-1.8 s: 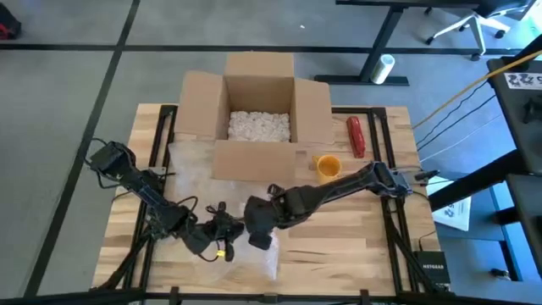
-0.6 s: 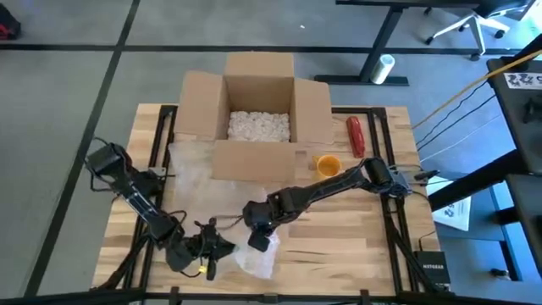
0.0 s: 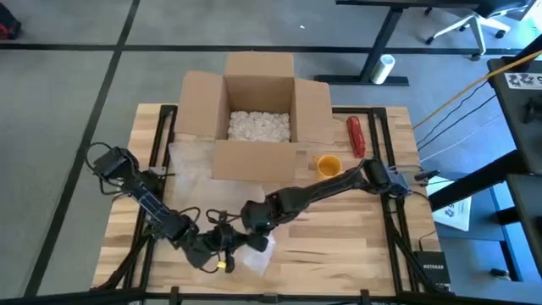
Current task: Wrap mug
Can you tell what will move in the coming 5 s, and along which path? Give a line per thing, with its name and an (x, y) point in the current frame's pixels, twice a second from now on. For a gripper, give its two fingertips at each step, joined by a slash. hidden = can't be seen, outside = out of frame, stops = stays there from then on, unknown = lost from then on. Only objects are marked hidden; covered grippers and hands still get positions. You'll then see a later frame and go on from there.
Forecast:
left gripper: (254, 240)/(253, 236) (255, 233)/(254, 229) (243, 248)/(243, 246) (243, 252)/(242, 249) (246, 247)/(245, 244) (247, 243)/(246, 240) (243, 247)/(242, 244) (238, 251)/(237, 248) (231, 250)/(230, 247) (225, 249)/(224, 246) (219, 249)/(218, 245)

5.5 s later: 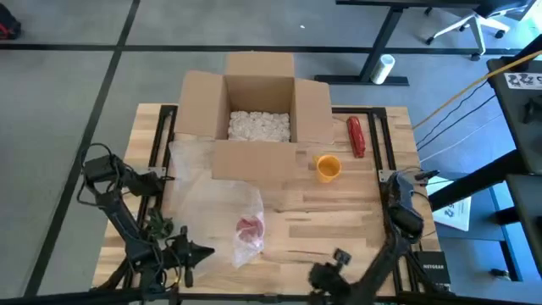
left gripper: (215, 252)/(214, 248) (212, 244)/(212, 241) (205, 231)/(205, 228) (197, 217)/(197, 214) (209, 201)/(209, 198) (208, 197)/(206, 193) (201, 193)/(198, 189) (205, 196)/(203, 192) (224, 206)/(223, 203) (238, 215)/(237, 211) (250, 228)/(249, 223)
right gripper: (312, 284)/(317, 270) (310, 251)/(311, 246) (300, 239)/(301, 237) (290, 233)/(290, 230) (288, 234)/(288, 231) (288, 234)/(288, 231) (288, 234)/(288, 231) (288, 234)/(288, 231) (284, 227)/(284, 224) (275, 210)/(275, 207) (265, 198)/(265, 194)

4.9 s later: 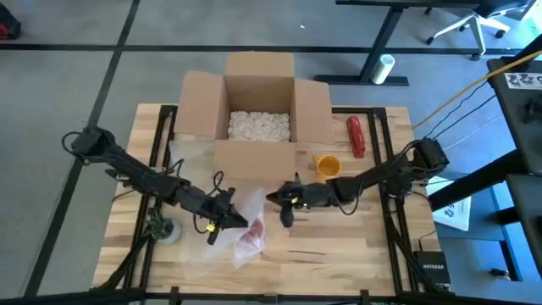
left gripper: (249, 226)/(248, 222) (253, 236)/(255, 228) (239, 236)/(241, 228) (225, 237)/(226, 227) (211, 237)/(212, 227) (226, 239)/(225, 228) (238, 240)/(236, 229) (227, 244)/(227, 233) (217, 251)/(219, 241) (229, 249)/(232, 239) (235, 239)/(236, 229)
right gripper: (266, 198)/(266, 195) (261, 195)/(261, 189) (257, 207)/(257, 199) (253, 219)/(253, 210) (250, 230)/(250, 220) (247, 233)/(247, 225) stops

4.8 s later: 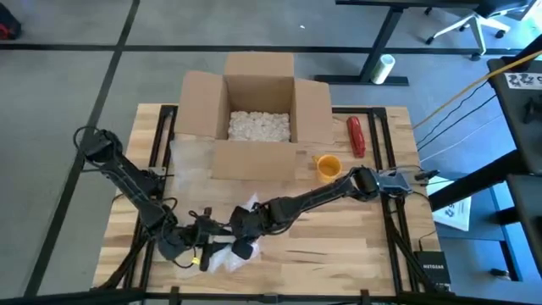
left gripper: (233, 244)/(235, 234) (238, 231)/(237, 223) (232, 236)/(231, 222) (217, 244)/(218, 232) (222, 256)/(223, 245) (229, 249)/(227, 235) (231, 244)/(229, 230) (234, 239)/(232, 228) (236, 236)/(235, 228) stops

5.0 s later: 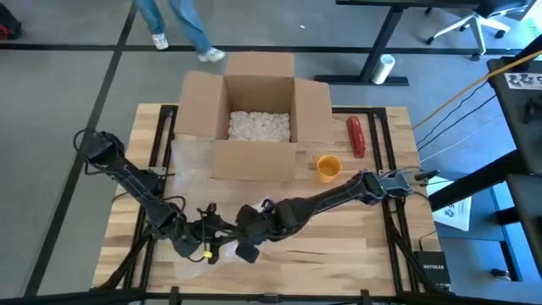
bubble wrap sheet: (224, 240) (224, 240) (224, 240) (227, 240) (229, 241) (231, 240) (234, 239) (235, 239) (236, 241) (238, 245) (226, 240)
left gripper: (240, 236)/(239, 229) (240, 236)/(239, 229) (232, 247)/(231, 234) (231, 248)/(231, 236) (230, 248)/(230, 238) (226, 254)/(226, 245) (218, 257)/(219, 247) (217, 253)/(218, 243) (212, 249)/(212, 239) (210, 243)/(210, 233) (203, 240)/(205, 229)
right gripper: (242, 239)/(242, 228) (239, 241)/(240, 230) (236, 241)/(236, 231) (239, 239)/(238, 228) (241, 237)/(240, 225) (242, 235)/(240, 220) (241, 234)/(246, 219) (241, 236)/(248, 221) (241, 236)/(246, 225) (243, 239)/(245, 230) (230, 230)/(231, 220)

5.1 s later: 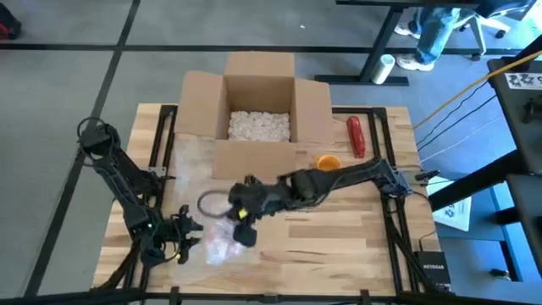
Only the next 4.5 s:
red mug: (222, 243) (213, 152) (219, 101) (234, 96) (240, 110) (242, 118) (244, 120) stops
bubble wrap sheet: (223, 239) (217, 153) (224, 103) (238, 95) (244, 109) (246, 117) (248, 118) stops
left gripper: (202, 240)/(204, 228) (218, 228)/(218, 219) (227, 216)/(226, 207) (236, 211)/(237, 203) (238, 206)/(239, 199) (238, 205)/(239, 197) (237, 207)/(238, 199) (236, 208)/(237, 201) (235, 208)/(235, 203) (224, 210)/(224, 206)
right gripper: (226, 227)/(227, 217) (226, 147)/(225, 138) (235, 99)/(234, 90) (245, 93)/(244, 85) (246, 106)/(246, 97) (245, 114)/(248, 102) (243, 115)/(249, 100) (266, 118)/(271, 105) (305, 126)/(307, 115) (330, 175)/(332, 167)

